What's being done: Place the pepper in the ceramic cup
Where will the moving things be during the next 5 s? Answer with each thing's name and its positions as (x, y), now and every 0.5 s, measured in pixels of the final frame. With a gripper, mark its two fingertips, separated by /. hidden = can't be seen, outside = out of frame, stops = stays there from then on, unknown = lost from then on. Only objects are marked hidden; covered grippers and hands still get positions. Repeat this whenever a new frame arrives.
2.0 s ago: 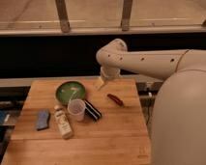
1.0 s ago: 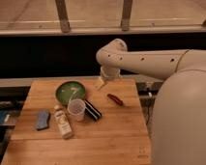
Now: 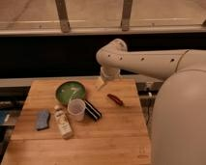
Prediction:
robot's right gripper: (98, 89)/(117, 79) (105, 87)/(123, 78) (111, 85)/(128, 77) (109, 88)/(125, 78) (106, 92)/(122, 81) (105, 97)/(119, 87) (105, 97)/(119, 87) (106, 98)/(120, 89) (106, 99)/(120, 90) (108, 102)/(120, 95) (112, 100)/(116, 97)

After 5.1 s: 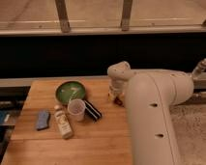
dark red pepper: (116, 100) (114, 92) (112, 84) (110, 79) (107, 78) (102, 80) (90, 83) (87, 85) (83, 86) (77, 90) (73, 94)
robot's right gripper: (113, 99)/(115, 98) (115, 95)/(116, 94) (115, 84)/(116, 84) (106, 78)/(107, 77) (106, 77)/(107, 77) (100, 79)/(101, 78) (89, 83)/(90, 82) (84, 83)/(85, 82) (80, 85)/(81, 84) (75, 88)/(76, 87) (72, 94)/(72, 93)

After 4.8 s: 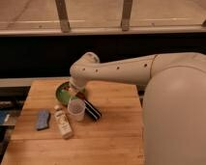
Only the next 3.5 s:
dark red pepper: (74, 92) (72, 97) (69, 98) (71, 100) (72, 100) (73, 104) (74, 107) (75, 109)
robot's right gripper: (73, 92)/(74, 91) (69, 96)/(70, 95) (66, 97)/(67, 96) (68, 99)/(69, 98) (67, 102)/(72, 97) (64, 107)/(77, 92) (64, 107)/(77, 92) (64, 101)/(78, 86)

